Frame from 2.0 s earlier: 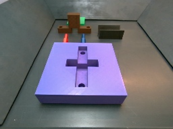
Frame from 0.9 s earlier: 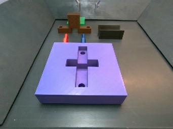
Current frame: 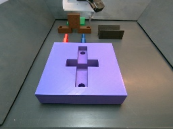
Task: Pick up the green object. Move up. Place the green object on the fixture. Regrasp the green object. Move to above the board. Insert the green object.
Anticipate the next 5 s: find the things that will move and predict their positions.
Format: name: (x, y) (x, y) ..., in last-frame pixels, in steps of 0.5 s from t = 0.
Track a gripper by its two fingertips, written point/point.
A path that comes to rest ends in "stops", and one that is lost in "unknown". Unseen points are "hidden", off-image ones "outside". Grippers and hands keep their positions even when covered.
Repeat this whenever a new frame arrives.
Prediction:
green U-shaped block: (76, 22) (76, 22) (76, 22) (76, 21) (77, 21) (78, 20) (78, 18) (80, 13) (83, 6) (87, 2) (90, 1)
gripper: (89, 23)/(75, 23) (90, 24)/(77, 24) (90, 25)/(76, 24) (87, 27)/(78, 26) (86, 25)/(80, 25) (86, 25)/(80, 24) (86, 24)/(80, 24) (86, 15)/(80, 15) (92, 9)/(85, 9) (98, 0)/(90, 0) outside

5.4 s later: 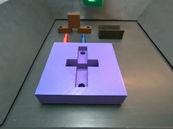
green U-shaped block: (93, 1) (98, 4) (103, 7) (108, 13) (113, 22) (115, 24) (114, 25) (113, 25) (112, 27) stops
gripper: outside outside (114, 2)/(105, 3) (121, 9)/(112, 10) (127, 19)/(118, 20) (129, 22)/(121, 23) (127, 23)/(118, 24) (126, 22)/(118, 23) (125, 24)/(116, 25) (132, 20)/(113, 23) (135, 19)/(116, 21)

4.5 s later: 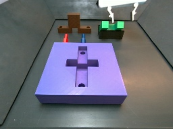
gripper: (132, 20)/(113, 23) (135, 19)/(116, 21) (134, 19)/(116, 19) (135, 15)/(117, 14) (132, 17)/(114, 18) (131, 21)/(114, 22) (130, 24)/(112, 25) (129, 24)/(113, 25) (129, 26)/(112, 27) (123, 25)/(116, 25) (122, 25)/(114, 25)

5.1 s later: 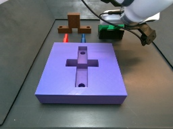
green U-shaped block: (111, 27) (114, 17) (117, 8) hidden hidden hidden hidden (72, 0) (79, 11) (80, 34) (80, 47)
gripper: (122, 25)/(114, 25) (123, 24)/(116, 25) (128, 5)/(120, 5) outside outside outside outside outside (103, 1)/(87, 1) (101, 30)/(87, 30) (99, 45)/(86, 45)

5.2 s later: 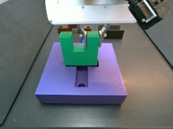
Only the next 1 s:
green U-shaped block: (80, 49) (83, 50) (85, 51)
gripper: (99, 45)/(86, 45) (100, 45)/(87, 45) (104, 46)/(91, 47)

